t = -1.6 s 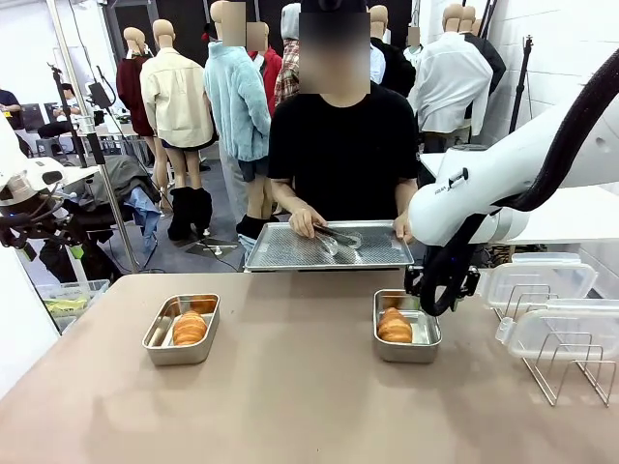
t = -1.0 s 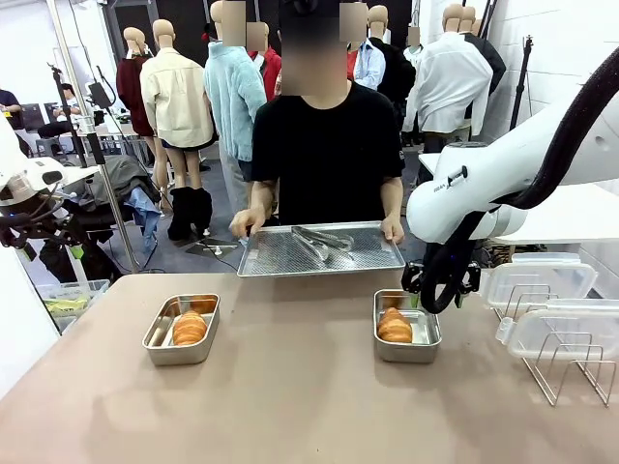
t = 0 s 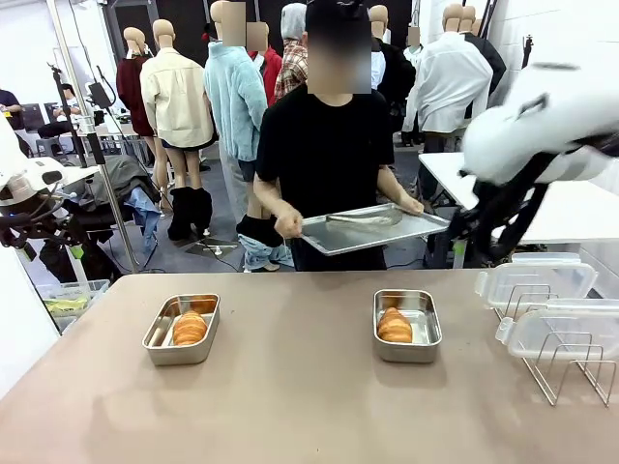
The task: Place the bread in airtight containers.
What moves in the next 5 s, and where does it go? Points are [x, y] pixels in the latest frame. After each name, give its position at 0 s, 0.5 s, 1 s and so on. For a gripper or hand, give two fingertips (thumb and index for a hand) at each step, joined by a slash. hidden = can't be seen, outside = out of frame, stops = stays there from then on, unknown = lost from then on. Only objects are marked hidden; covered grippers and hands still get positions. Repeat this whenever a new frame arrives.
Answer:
metal mesh tray: [367, 229] [414, 211] [462, 192] [507, 193] [523, 198] stops
metal tongs: [367, 219] [412, 202] [458, 185] [499, 187] [517, 191] stops
hand on the left: [301, 228]/[295, 236] [379, 215]/[378, 223] [458, 203]/[460, 210] [514, 199]/[518, 209] [535, 204]/[538, 212] [510, 204]/[510, 213] [475, 203]/[471, 213] [389, 246]/[382, 252] [333, 254]/[327, 259] [310, 265]/[306, 270] [295, 273]/[288, 278]
hand on the right: [416, 212]/[422, 213] [430, 192]/[430, 195] [444, 173]/[438, 177] [472, 176]/[467, 180] [489, 178]/[487, 183] [487, 184]/[487, 188] [481, 189]/[483, 193] [458, 205]/[460, 209] [427, 236]/[432, 240] [410, 256]/[414, 262] [407, 273]/[412, 278]
robot's right gripper: [496, 252]/[454, 255] [592, 250]/[556, 255] [617, 268]/[608, 284] [613, 262]/[612, 281] stops

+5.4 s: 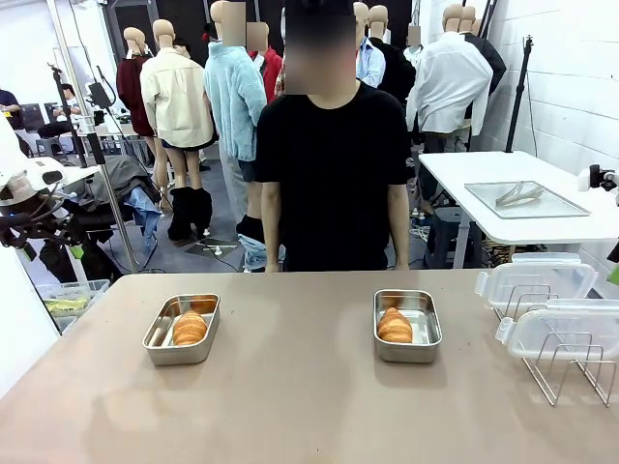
robot's right gripper: [615, 264]/[613, 283] [615, 264]/[613, 283] [615, 264]/[613, 283] [602, 270]/[611, 294] [590, 286]/[616, 317] [583, 290]/[600, 322] [572, 303]/[587, 333] [563, 300]/[576, 331] [563, 314]/[569, 330] [565, 321]/[566, 323] [565, 321]/[566, 323]

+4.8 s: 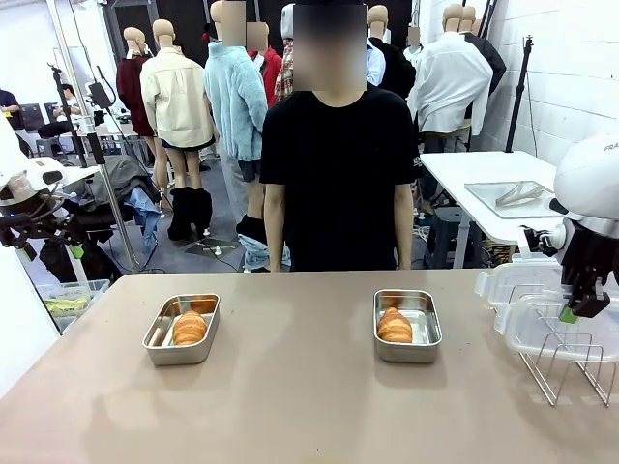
clear plastic lid: [564, 326] [564, 326] [570, 292] [541, 229] [485, 192] [450, 182] [450, 183] [450, 182] [449, 181] [438, 180] [392, 181]
hand on the right: [401, 276]/[405, 283] [401, 276]/[405, 283] [402, 276]/[406, 283] [402, 276]/[406, 283] [398, 271]/[405, 276] [393, 243]/[410, 244] [396, 203]/[424, 199] [405, 191]/[436, 183] [412, 181]/[445, 171] [408, 181]/[438, 171] [391, 184]/[410, 180]
robot's right gripper: [565, 321]/[566, 323] [565, 321]/[566, 323] [575, 298]/[576, 300] [554, 210]/[554, 211] [461, 179]/[460, 179] [449, 175]/[447, 175] [449, 172]/[447, 172] [449, 172]/[447, 172] [448, 172]/[447, 172] [460, 166]/[451, 165] [496, 158]/[480, 158]

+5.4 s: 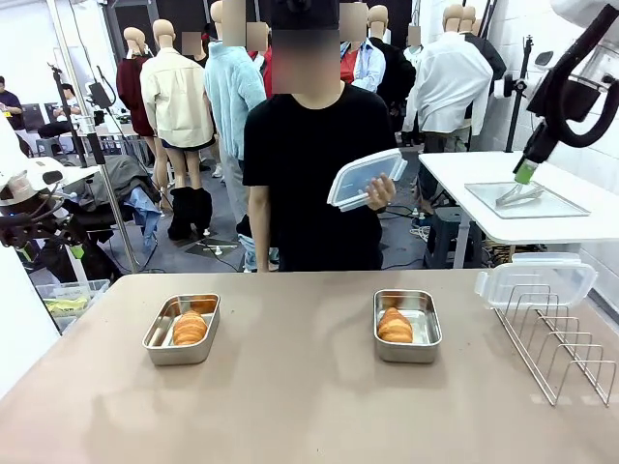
clear plastic lid: [367, 180] [361, 186] [352, 197] [344, 209] [306, 223] [226, 241] [185, 300] [180, 319] stops
hand on the left: [268, 278]/[264, 286] [260, 278]/[255, 286] [278, 248]/[274, 259] [296, 218]/[292, 231] [278, 209]/[270, 221] [206, 232]/[188, 238] [162, 291]/[141, 299] [158, 315]/[134, 326] [155, 324]/[139, 348] [154, 326]/[144, 348] [159, 328]/[146, 347]
hand on the right: [371, 180]/[384, 175] [365, 186]/[377, 180] [363, 190]/[366, 190] [361, 195]/[354, 200] [332, 211]/[322, 220] [261, 243]/[260, 255] [215, 291]/[231, 302] [209, 307]/[226, 319] [190, 323]/[200, 343] [193, 325]/[196, 345] [193, 321]/[198, 336]

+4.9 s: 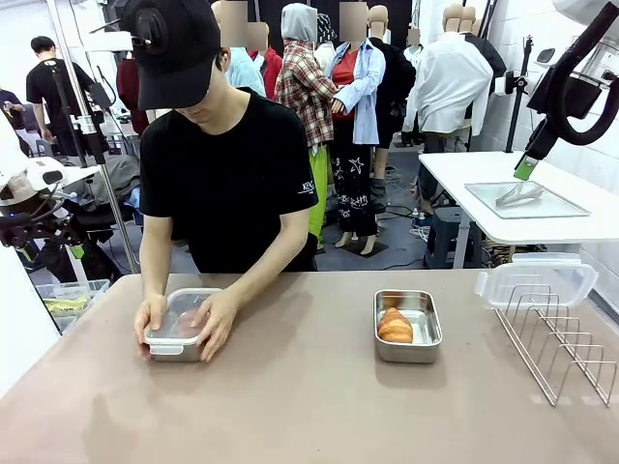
hand on the left: [156, 327]/[142, 345] [174, 333]/[162, 353] [202, 317]/[191, 336] [236, 287]/[227, 301] [271, 257]/[264, 266] [281, 270]/[275, 277] [275, 277]/[270, 284] [271, 277]/[267, 285] [279, 277]/[274, 285] [290, 276]/[286, 284] [295, 276]/[291, 283]
hand on the right: [192, 325]/[198, 343] [197, 303]/[196, 309] [242, 290]/[239, 292] [313, 282]/[313, 286] [383, 273]/[388, 281] [399, 275]/[403, 282] [391, 273]/[397, 280] [391, 271]/[398, 278] [398, 271]/[404, 279] [407, 272]/[412, 280] [411, 273]/[415, 281]
robot's right gripper: [520, 173]/[519, 178] [520, 173]/[519, 178] [520, 173]/[519, 178] [520, 173]/[519, 178] [520, 173]/[519, 178] [520, 173]/[519, 178] [520, 173]/[519, 178] [520, 173]/[519, 178] [516, 181]/[522, 189] [519, 205]/[534, 221] [515, 238]/[524, 257]

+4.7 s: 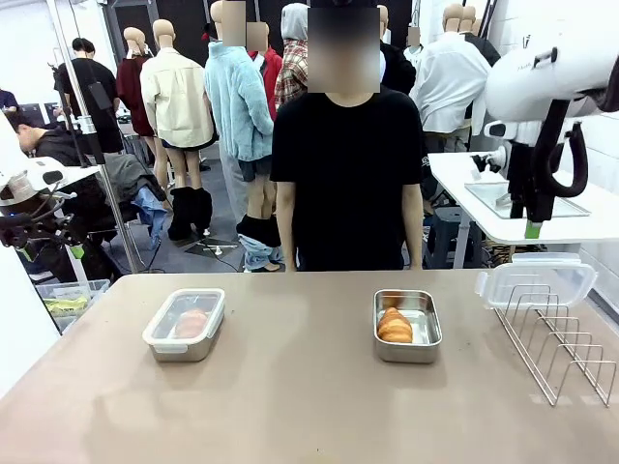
clear plastic lid: [538, 283] [538, 283] [538, 283] [537, 283] [536, 280] [537, 280] [537, 280] [537, 262] [518, 191] [447, 187] [431, 186]
hand on the right: [411, 273]/[416, 280] [410, 273]/[415, 281] [410, 273]/[414, 281] [409, 274]/[414, 281] [409, 274]/[414, 281] [409, 274]/[414, 281] [408, 274]/[413, 281] [408, 274]/[413, 281] [409, 273]/[415, 280] [414, 262]/[424, 269] [418, 230]/[428, 237]
robot's right gripper: [517, 218]/[530, 236] [515, 247]/[523, 266] [514, 259]/[520, 278] [516, 264]/[520, 281] [518, 271]/[520, 279] [518, 274]/[519, 275] [519, 274]/[519, 275] [521, 266]/[521, 267] [509, 172]/[508, 173] [434, 172]/[433, 171] [426, 170]/[424, 169]

